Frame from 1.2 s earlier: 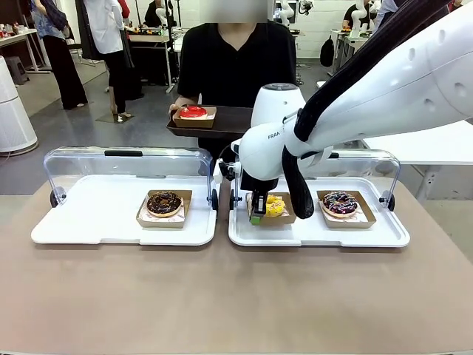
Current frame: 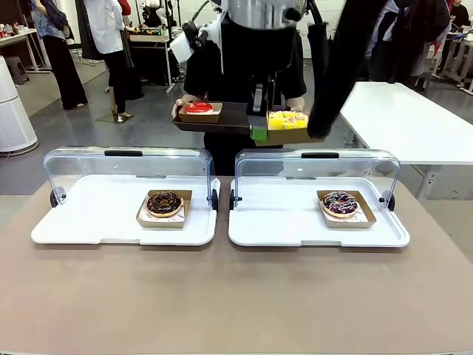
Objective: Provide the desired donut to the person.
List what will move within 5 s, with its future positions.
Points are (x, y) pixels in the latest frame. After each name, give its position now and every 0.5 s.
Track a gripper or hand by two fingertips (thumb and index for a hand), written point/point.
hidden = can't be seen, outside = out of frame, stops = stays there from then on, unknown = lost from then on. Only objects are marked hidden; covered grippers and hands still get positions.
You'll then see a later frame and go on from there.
yellow donut in cardboard box: (290, 127) (287, 126) (285, 124) (285, 124) (282, 124) (274, 123) (267, 121) (263, 127) (261, 133) (259, 135) (256, 134)
red donut in cardboard box: (200, 112) (188, 110) (178, 124) (173, 131) (173, 132) (173, 132) (173, 132) (172, 132) (172, 132) (169, 132) (167, 131)
dark brown serving tray: (237, 119) (225, 118) (221, 134) (218, 139) (218, 139) (219, 139) (219, 138) (219, 139) (218, 139) (216, 139) (213, 138)
robot gripper: (259, 141)/(258, 126) (259, 135)/(259, 121) (256, 133)/(256, 120) (256, 133)/(256, 120) (254, 133)/(254, 120) (249, 131)/(249, 118) (245, 128)/(247, 116) (243, 134)/(244, 121) (240, 142)/(243, 128) (241, 146)/(243, 129) (251, 141)/(250, 122)
hand on the left: (180, 102)/(175, 117) (166, 99)/(159, 116) (153, 111)/(144, 130) (147, 117)/(140, 137) (146, 118)/(139, 137) (146, 118)/(139, 138) (146, 118)/(139, 138) (146, 118)/(139, 138) (145, 118)/(138, 138) (141, 118)/(135, 138) (139, 118)/(133, 137)
hand on the right: (296, 109)/(299, 122) (291, 104)/(293, 118) (295, 121)/(293, 140) (298, 124)/(296, 143) (299, 123)/(296, 144) (300, 121)/(296, 144) (299, 119)/(296, 144) (299, 119)/(295, 144) (298, 120)/(294, 144) (296, 121)/(291, 144) (293, 119)/(289, 143)

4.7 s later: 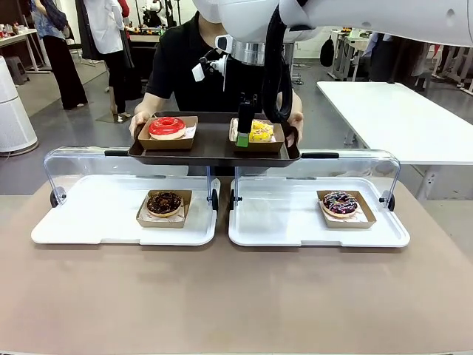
yellow donut in cardboard box: (257, 135) (255, 133) (256, 124) (276, 112) (305, 101) (326, 94) (335, 93) (344, 93) (364, 98) (387, 109) (392, 115)
red donut in cardboard box: (168, 132) (167, 131) (173, 122) (204, 113) (252, 108) (296, 106) (327, 107) (358, 109) (385, 115) (408, 127) (415, 131)
dark brown serving tray: (214, 139) (213, 137) (217, 128) (243, 117) (282, 109) (315, 104) (335, 103) (354, 103) (377, 108) (398, 119) (404, 125)
robot gripper: (242, 146)/(244, 129) (256, 138)/(254, 117) (334, 151)/(322, 128) (384, 175)/(368, 151) (387, 183)/(371, 159) (386, 176)/(370, 152) (381, 160)/(364, 137) (376, 143)/(359, 122) (425, 122)/(403, 98) (447, 122)/(421, 97) outside
hand on the left: (140, 118)/(134, 138) (139, 117)/(133, 136) (148, 110)/(141, 129) (179, 106)/(177, 123) (230, 106)/(235, 121) (280, 106)/(286, 120) (320, 109)/(324, 121) (359, 111)/(362, 123) (393, 120)/(393, 128) (417, 133)/(422, 142) (424, 138)/(432, 148)
hand on the right: (294, 121)/(290, 144) (293, 118)/(289, 142) (291, 110)/(288, 131) (302, 98)/(304, 116) (321, 86)/(324, 99) (333, 80)/(335, 89) (333, 80)/(335, 88) (333, 81)/(335, 88) (351, 86)/(353, 93) (374, 97)/(377, 104) (381, 103)/(384, 109)

